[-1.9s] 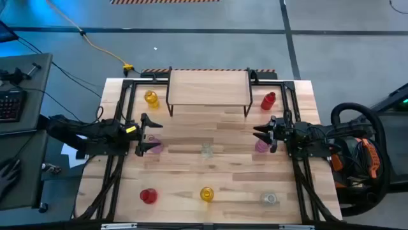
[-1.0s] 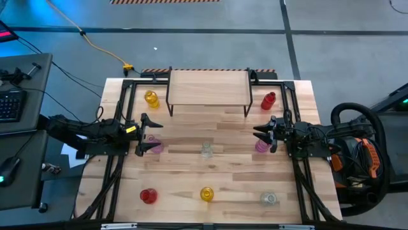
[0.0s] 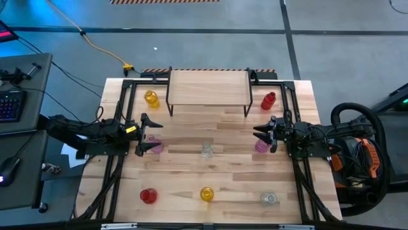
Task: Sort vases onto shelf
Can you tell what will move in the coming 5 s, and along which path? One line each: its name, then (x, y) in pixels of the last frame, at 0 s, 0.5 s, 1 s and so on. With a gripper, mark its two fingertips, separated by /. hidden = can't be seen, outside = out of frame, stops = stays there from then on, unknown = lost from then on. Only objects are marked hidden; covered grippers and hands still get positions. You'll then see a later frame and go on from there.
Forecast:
robot's left gripper: (163, 127)/(161, 144) (163, 127)/(161, 144) (163, 128)/(161, 144) (163, 128)/(161, 144) (160, 118)/(160, 134) (150, 106)/(150, 121) (141, 96)/(143, 110) (144, 94)/(146, 109) (139, 82)/(144, 96) (134, 75)/(141, 87) (141, 77)/(149, 89)
robot's right gripper: (253, 133)/(253, 129) (253, 133)/(253, 129) (253, 133)/(253, 129) (253, 133)/(253, 129) (253, 130)/(254, 125) (265, 107)/(266, 104) (278, 86)/(281, 83) (283, 76)/(288, 75) (288, 69)/(294, 66) (287, 74)/(293, 71) (274, 80)/(279, 77)

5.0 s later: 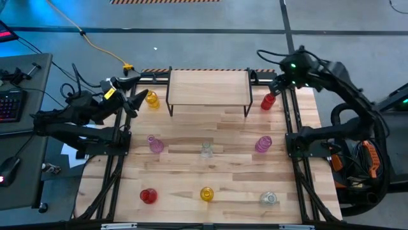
robot's right gripper: (274, 80)/(279, 77) (271, 83)/(277, 81) (268, 91)/(273, 88) (266, 97)/(271, 94) (268, 96)/(273, 94) (267, 95)/(272, 93) (266, 95)/(272, 94) (267, 95)/(272, 93) (270, 98)/(275, 96) (274, 101)/(280, 99) (269, 101)/(274, 99)

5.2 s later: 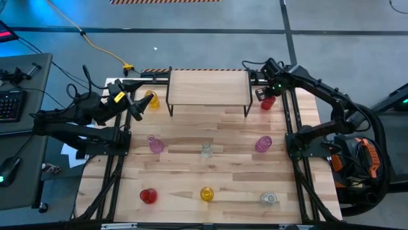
red glass vase: (268, 101) (268, 101) (268, 102) (269, 101) (270, 102) (271, 86) (272, 69) (267, 59) (253, 63) (243, 70) (240, 73)
robot's right gripper: (267, 95)/(272, 93) (267, 97)/(272, 95) (266, 98)/(272, 96) (270, 96)/(271, 96) (273, 97)/(273, 97) (276, 95)/(276, 95) (280, 71)/(280, 71) (276, 53)/(276, 53) (259, 59)/(259, 59) (248, 67)/(248, 67) (248, 67)/(248, 67)

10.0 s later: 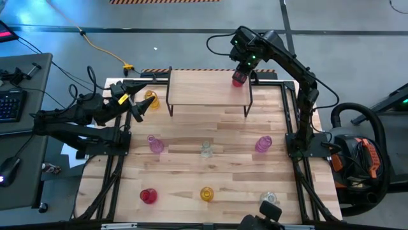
robot's left gripper: (147, 84)/(155, 96) (147, 84)/(155, 96) (147, 84)/(155, 96) (147, 83)/(155, 96) (147, 81)/(156, 94) (143, 72)/(154, 85) (139, 68)/(151, 82) (149, 75)/(160, 86) (140, 75)/(153, 83) (139, 78)/(152, 84) (142, 86)/(154, 93)

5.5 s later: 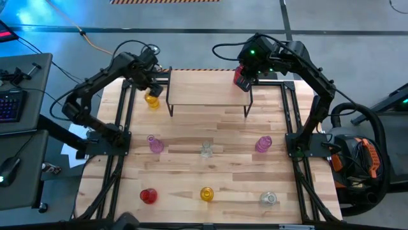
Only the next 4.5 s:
yellow glass vase: (152, 99) (152, 99) (152, 99) (152, 99) (152, 99) (149, 95) (148, 83) (160, 63) (175, 60) (182, 67)
robot's left gripper: (146, 89)/(155, 95) (149, 93)/(155, 96) (150, 94)/(157, 98) (150, 93)/(153, 96) (151, 94)/(151, 95) (145, 92)/(145, 93) (140, 80)/(141, 80) (153, 58)/(154, 59) (171, 58)/(172, 59) (174, 64)/(174, 65)

